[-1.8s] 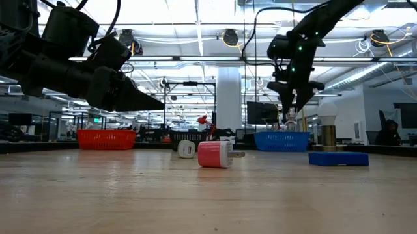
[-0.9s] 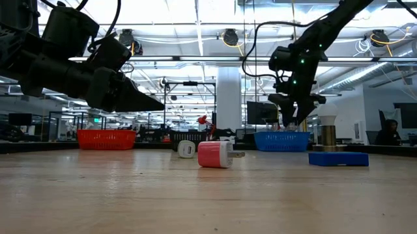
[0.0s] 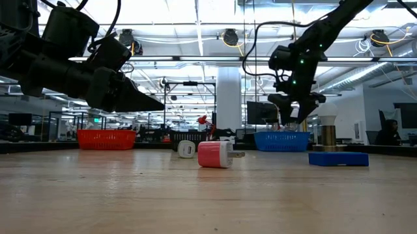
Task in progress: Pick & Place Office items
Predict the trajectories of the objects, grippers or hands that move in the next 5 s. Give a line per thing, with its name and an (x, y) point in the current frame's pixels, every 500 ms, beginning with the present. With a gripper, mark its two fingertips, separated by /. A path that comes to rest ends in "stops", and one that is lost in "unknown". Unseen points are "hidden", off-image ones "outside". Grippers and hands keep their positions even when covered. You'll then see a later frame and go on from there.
white USB charger: (186, 150) (186, 150) (186, 150) (186, 150) (186, 150) (186, 150) (186, 150) (179, 149) (173, 129) (172, 117) (180, 123)
robot's left gripper: (165, 107)/(164, 107) (164, 107)/(164, 107) (166, 112)/(166, 111) (179, 102)/(179, 102) (188, 118)/(193, 119) (185, 120)/(206, 118) (176, 135)/(201, 131) (176, 147)/(198, 152) (170, 152)/(179, 157) (168, 114)/(174, 117) (180, 126)/(187, 126)
robot's right gripper: (286, 132)/(300, 131) (283, 112)/(297, 112) (285, 110)/(289, 110) (282, 98)/(282, 98) (285, 97)/(285, 98) stops

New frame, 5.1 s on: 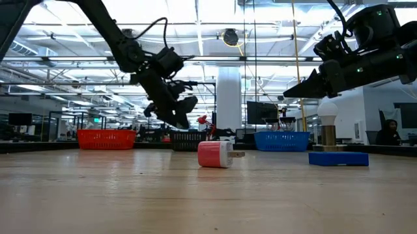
robot's left gripper: (182, 128)/(188, 128) (179, 134)/(187, 136) (179, 133)/(186, 134) (182, 130)/(190, 130) (181, 131)/(189, 131) (180, 137)/(188, 138) (178, 133)/(191, 135) (186, 131)/(190, 132) (186, 139)/(186, 139) (186, 125)/(186, 125) (207, 104)/(207, 104)

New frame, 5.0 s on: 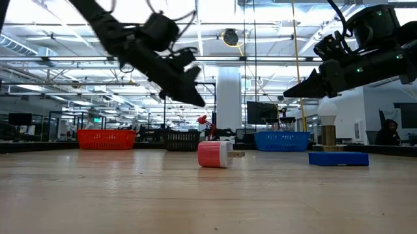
flat blue box: (339, 159) (339, 159) (339, 159) (339, 159) (339, 159) (332, 155) (311, 137) (282, 123) (260, 127) (253, 126) (250, 125)
robot's left gripper: (205, 106)/(206, 106) (197, 95)/(197, 95) (190, 95)/(190, 95) (190, 96)/(190, 95) (190, 96)/(190, 96) (186, 108)/(186, 107) (191, 108)/(192, 102) (200, 114)/(205, 99) (231, 135)/(237, 117) (242, 134)/(250, 116) (246, 129)/(249, 123)
robot's right gripper: (285, 100)/(285, 100) (285, 100)/(285, 100) (288, 104)/(288, 104) (347, 138)/(341, 139) (367, 174)/(342, 168) (360, 181)/(344, 176) (319, 155)/(314, 147) (281, 139)/(281, 130) (262, 150)/(263, 139) (256, 147)/(258, 135) (253, 146)/(255, 134)

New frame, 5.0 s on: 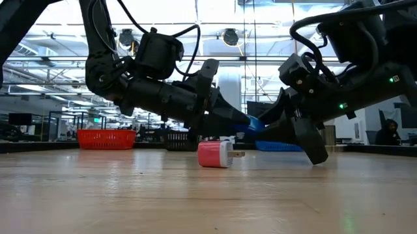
flat blue box: (250, 125) (230, 122) (179, 115) (135, 109) (112, 106) (102, 111) (106, 123) (100, 131) hidden hidden hidden
robot's left gripper: (247, 128)/(249, 123) (235, 134)/(237, 131) (171, 114)/(173, 112) (140, 108)/(143, 107) (113, 107)/(116, 107) (104, 113)/(107, 115) (104, 124)/(106, 126) (95, 128)/(98, 130) (97, 128)/(103, 132) (105, 120)/(112, 126) (123, 108)/(129, 112)
robot's right gripper: (253, 146)/(255, 133) (264, 137)/(270, 116) (276, 129)/(279, 120) (281, 130)/(281, 130) (280, 131)/(280, 131) stops

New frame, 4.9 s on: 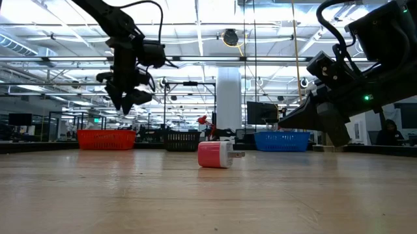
robot's left gripper: (118, 110)/(125, 115) (154, 102)/(154, 102) (158, 88)/(158, 87) (158, 91)/(158, 90) (189, 98)/(188, 98) (213, 105)/(212, 105) (221, 93)/(221, 92) (221, 91)/(219, 85) (213, 114)/(208, 106) (222, 100)/(216, 96) (219, 155)/(210, 163)
robot's right gripper: (281, 134)/(281, 133) (281, 134)/(281, 134) (271, 126)/(271, 126) (267, 119)/(267, 119) (270, 126)/(271, 123) (276, 138)/(276, 137) (275, 136)/(275, 135) stops

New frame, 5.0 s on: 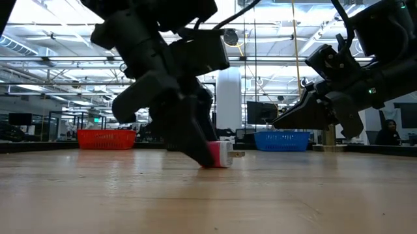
red and white charger: (217, 155) (193, 152) (151, 150) (128, 147) (126, 148) (127, 148) (133, 137) (165, 107) (175, 121) (182, 126) hidden
robot's left gripper: (219, 155)/(210, 163) (200, 151)/(202, 153) (138, 153)/(142, 161) (120, 146)/(128, 145) (119, 150)/(130, 150) (119, 153)/(134, 154) (139, 134)/(145, 134) (167, 105)/(173, 105) (175, 120)/(182, 119) (185, 128)/(191, 128) (188, 138)/(197, 137)

